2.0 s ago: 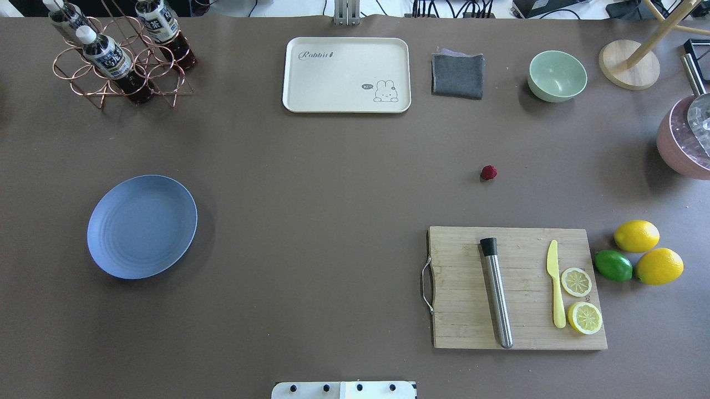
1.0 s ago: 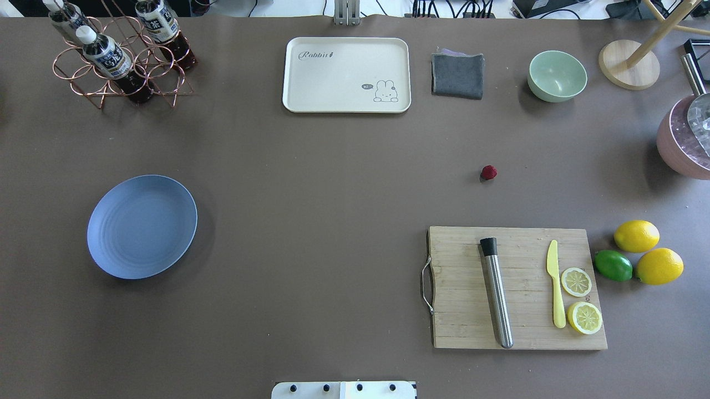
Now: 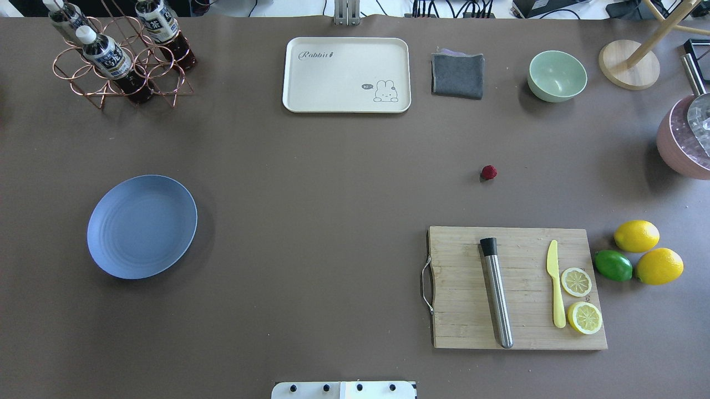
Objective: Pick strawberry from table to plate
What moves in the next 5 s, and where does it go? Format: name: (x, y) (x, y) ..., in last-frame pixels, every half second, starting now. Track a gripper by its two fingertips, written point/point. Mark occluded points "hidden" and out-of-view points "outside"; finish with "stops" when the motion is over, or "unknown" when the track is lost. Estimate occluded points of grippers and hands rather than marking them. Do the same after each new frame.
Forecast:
robot's right gripper: outside outside outside outside outside outside outside outside outside (692, 104)/outside (609, 105)/(650, 107)

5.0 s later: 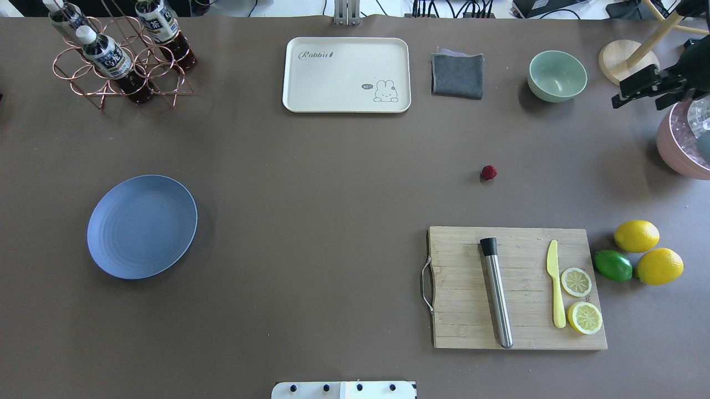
blue plate: (142, 226) (142, 226) (142, 226) (142, 226) (142, 226) (142, 226) (153, 222) (176, 205) (210, 174) (273, 182) (325, 202)
robot's left gripper: outside (20, 139)/(52, 143) (59, 171)/(88, 175) (87, 191)/(115, 195) (95, 197)/(120, 201) (103, 201)/(123, 205) (114, 204)/(120, 205) (123, 202)/(124, 202) (155, 165)/(156, 165) (232, 173)/(234, 173) (290, 205)/(292, 205)
robot's right gripper: (614, 105)/(655, 106) (578, 111)/(619, 112) (570, 108)/(612, 111) (568, 107)/(610, 111) (569, 107)/(610, 111) (569, 107)/(610, 111) (569, 108)/(610, 111) (570, 107)/(611, 111) (566, 108)/(607, 111) (539, 120)/(580, 121) (509, 142)/(550, 143)

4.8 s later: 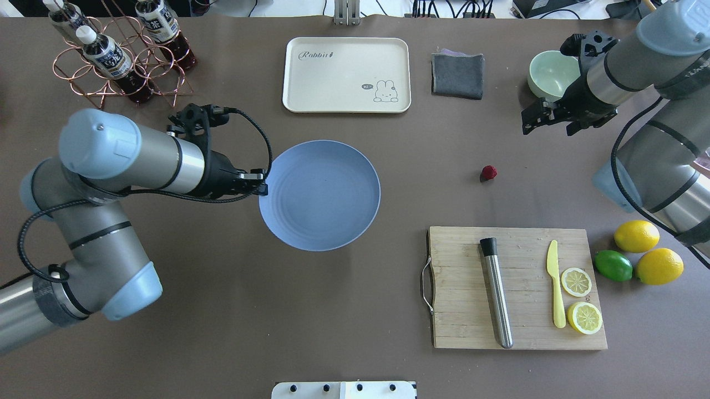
blue plate: (319, 195) (337, 216) (354, 237) stops
red strawberry: (488, 173) (488, 173) (488, 173) (488, 173) (488, 173) (488, 173) (488, 173) (473, 171) (441, 168) (403, 183) (374, 206)
robot's left gripper: (277, 198)/(279, 197) (302, 220)/(303, 220) (301, 229)/(302, 229) (292, 227)/(309, 227) (272, 224)/(310, 224) (270, 223)/(309, 223) (270, 219)/(308, 218) (254, 195)/(293, 196) (198, 148)/(237, 157) (134, 107)/(175, 119) (47, 118)/(88, 133)
robot's right gripper: (517, 136)/(558, 137) (500, 151)/(540, 152) (494, 160)/(533, 161) (488, 167)/(527, 168) (478, 166)/(516, 166) (473, 168)/(511, 168) (478, 173)/(502, 173) (478, 166)/(492, 166) (447, 159)/(461, 159) (393, 181)/(408, 182) (358, 219)/(373, 219)

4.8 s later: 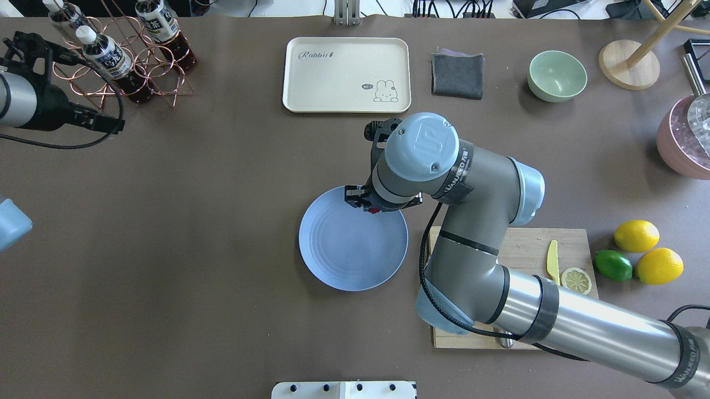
red strawberry: (374, 206) hidden hidden hidden hidden hidden (348, 241) stops
robot's left gripper: (77, 110)/(119, 125) outside/(35, 137) outside outside outside outside outside outside outside outside outside
robot's right gripper: (366, 206)/(381, 207) (351, 232)/(367, 232) (350, 239)/(365, 238) (347, 244)/(361, 243) (345, 243)/(360, 242) (333, 232)/(370, 230) (412, 185)/(459, 183) (603, 147)/(650, 138) outside outside outside

